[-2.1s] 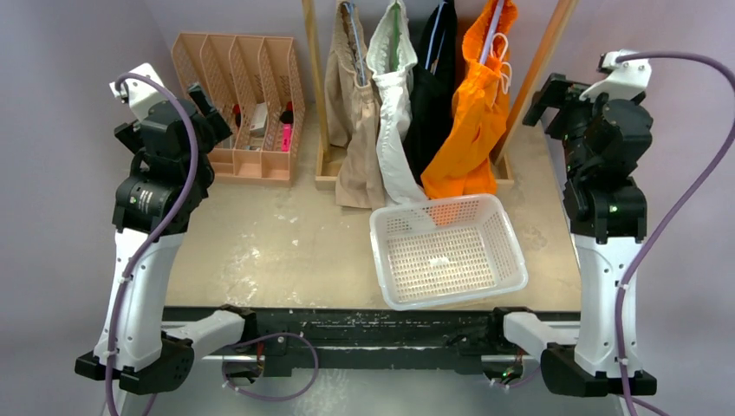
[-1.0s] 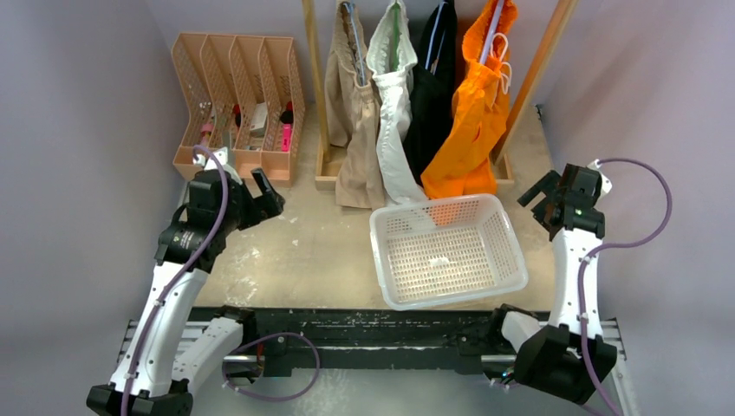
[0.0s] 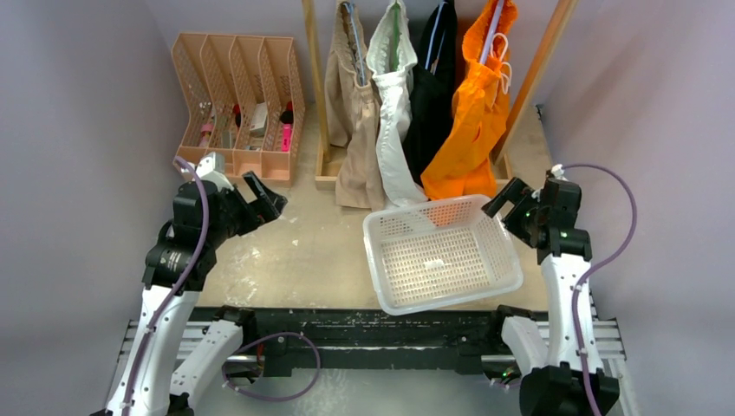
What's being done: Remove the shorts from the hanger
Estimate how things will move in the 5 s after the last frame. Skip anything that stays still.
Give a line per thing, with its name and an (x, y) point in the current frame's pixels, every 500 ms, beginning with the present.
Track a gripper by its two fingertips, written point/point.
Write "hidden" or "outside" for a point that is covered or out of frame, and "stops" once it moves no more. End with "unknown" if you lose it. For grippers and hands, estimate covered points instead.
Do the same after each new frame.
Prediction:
white plastic basket: (442, 254) (428, 257) (412, 259) (389, 262) (364, 264) (315, 261) (288, 259) (241, 255) (240, 254) (236, 254) (224, 253)
robot's left gripper: (254, 212)/(285, 199) (244, 223)/(277, 206) (252, 223)/(284, 207) (251, 224)/(282, 208) (254, 223)/(285, 208) (248, 229)/(281, 212) (244, 228)/(276, 211) (214, 242)/(249, 220) (280, 220)/(307, 203) (355, 240)/(386, 235) (316, 255)/(352, 248)
robot's right gripper: (485, 207)/(511, 227) (476, 224)/(498, 247) (476, 220)/(496, 245) (455, 244)/(474, 264) (401, 263)/(422, 277) (360, 264)/(390, 271) (341, 265)/(369, 271) (302, 248)/(330, 255) (385, 252)/(415, 268) (419, 250)/(449, 271) (420, 246)/(451, 265)

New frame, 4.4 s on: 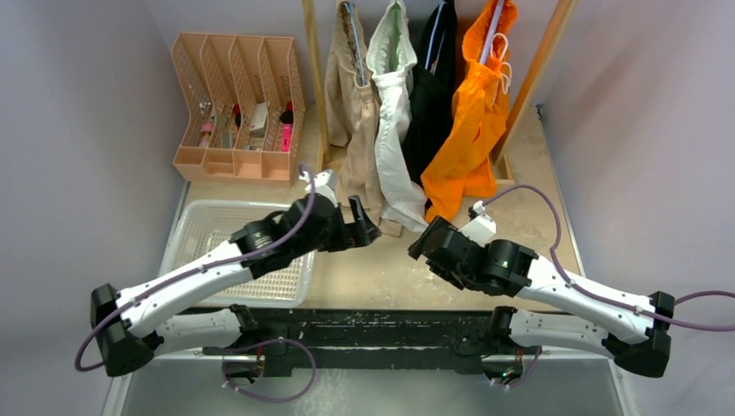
white plastic basket: (239, 254) (227, 254) (215, 253) (208, 253) stops
robot's left gripper: (348, 236)/(379, 231) (332, 257)/(366, 249) (287, 251)/(323, 240) (305, 244)/(340, 234) (300, 229)/(332, 218) (296, 231)/(329, 219) (295, 232)/(327, 220) (293, 232)/(326, 221) (286, 229)/(318, 215) stops
robot's right gripper: (412, 248)/(442, 267) (421, 251)/(452, 271) (421, 236)/(454, 253) (433, 208)/(468, 220) (463, 148)/(501, 158) (471, 83)/(508, 93) (486, 55)/(521, 65) (482, 55)/(505, 61) (469, 49)/(488, 55) (470, 52)/(473, 54) (477, 53)/(477, 54)

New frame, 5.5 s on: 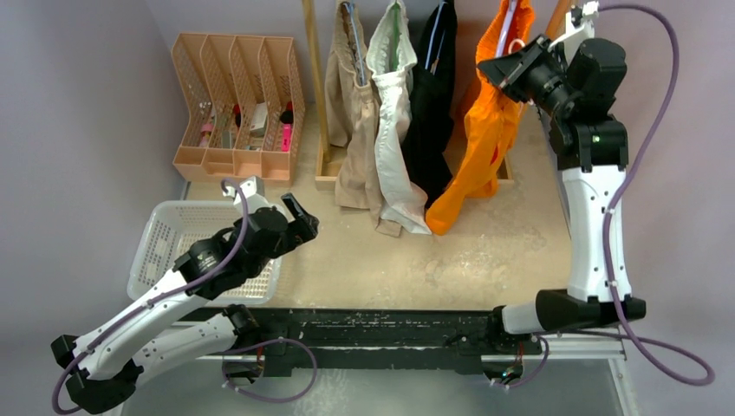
orange shorts: (487, 120) (479, 172) (471, 219) (471, 218) (473, 215) (471, 215) (468, 216) (460, 220) stops
lavender hanger: (503, 38) (488, 129) (472, 217) (466, 219) (463, 215) (462, 217) (459, 220) (446, 224) (434, 227) (436, 225) (444, 222)
robot's left gripper: (284, 234)/(316, 219) (279, 228)/(308, 214) (315, 229)/(343, 221) (399, 258)/(427, 268) (443, 265)/(472, 282) (451, 263)/(466, 274) (437, 272)/(439, 273) (418, 276)/(420, 278) (410, 282)/(412, 284) (408, 281)/(410, 283) (400, 268)/(408, 274)
robot's right gripper: (483, 63)/(484, 64) (474, 153)/(474, 154) (457, 238)/(458, 238) (449, 234)/(450, 234) (449, 230)/(449, 230) (451, 228)/(451, 228) (446, 215)/(457, 228) (437, 217)/(442, 228) (429, 224)/(431, 231) (412, 235)/(412, 236) (421, 221)/(421, 222)

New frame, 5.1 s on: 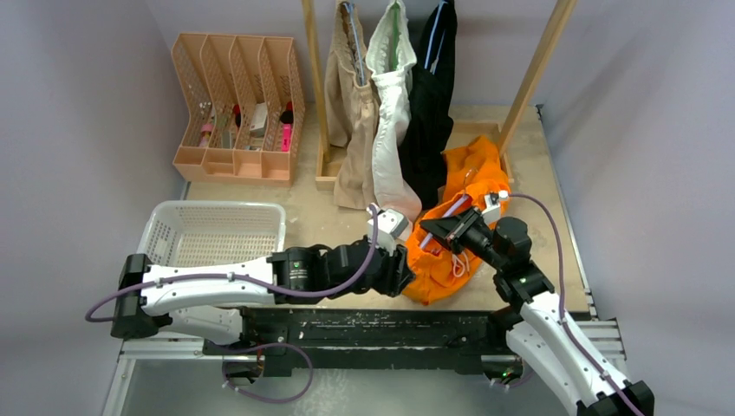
lavender hanger: (446, 222) (448, 223) (450, 225) (451, 227) (445, 232) (439, 232) (436, 233) (436, 231) (437, 234) stops
robot's left gripper: (402, 267)/(415, 275) (402, 264)/(412, 270) (404, 269)/(405, 270) (392, 275)/(393, 275) (389, 279)/(391, 280) (383, 284)/(385, 284) (372, 258)/(389, 263) (405, 270)/(423, 279) (395, 253)/(417, 264) (398, 256)/(421, 268) (401, 251)/(424, 264)
robot's right gripper: (421, 223)/(421, 223) (423, 225)/(423, 225) (429, 224)/(429, 224) (438, 212)/(438, 213) (433, 217)/(433, 217) (427, 215)/(427, 215) (422, 220)/(423, 220) (418, 221)/(418, 222) (421, 226)/(421, 226) stops

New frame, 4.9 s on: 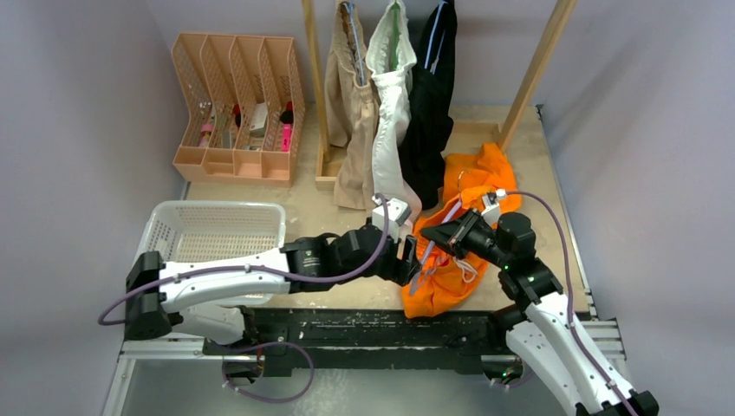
lavender hanger: (436, 239) (437, 235) (421, 229) (413, 228) (416, 227) (411, 230) (406, 219) (421, 192) (450, 176) (469, 165) (474, 159)
robot's left gripper: (397, 253)/(420, 265) (413, 266)/(429, 277) (401, 269)/(404, 271) (393, 275)/(396, 277) (392, 276)/(395, 278) (377, 287)/(379, 290) (361, 284)/(363, 286) (383, 255)/(387, 257) (416, 238)/(419, 240) (433, 227)/(437, 229) (438, 228)/(441, 230)
robot's right gripper: (421, 231)/(421, 232) (418, 227)/(418, 227) (428, 214)/(436, 227) (438, 215)/(456, 226) (452, 204)/(453, 205) (480, 209)/(480, 209) (463, 220)/(469, 224) (468, 212)/(480, 220) (449, 199)/(455, 201) (440, 195)/(441, 198) (433, 192)/(433, 193)

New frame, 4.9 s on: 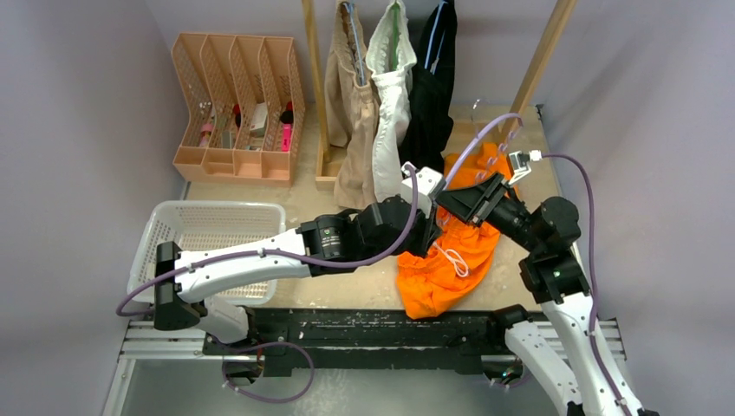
lavender hanger: (475, 157) (462, 169) (456, 171) (452, 173) (457, 169) (468, 138) (473, 95) (477, 57) (486, 41) (491, 42) (495, 49)
robot's left gripper: (438, 228)/(441, 230) (428, 226)/(440, 233) (423, 233)/(430, 237) (423, 232)/(426, 234) (437, 230)/(440, 232) (403, 209)/(429, 224) (357, 224)/(382, 237) (382, 244)/(407, 258) (392, 245)/(417, 258) (399, 245)/(423, 258) (391, 243)/(416, 255)
robot's right gripper: (433, 192)/(433, 194) (431, 191)/(431, 191) (429, 189)/(429, 189) (432, 187)/(432, 192) (429, 199)/(429, 200) (432, 172)/(432, 173) (445, 119)/(445, 119) (453, 73)/(453, 73) (465, 48)/(465, 49) (472, 45)/(472, 46) (471, 69)/(470, 87)

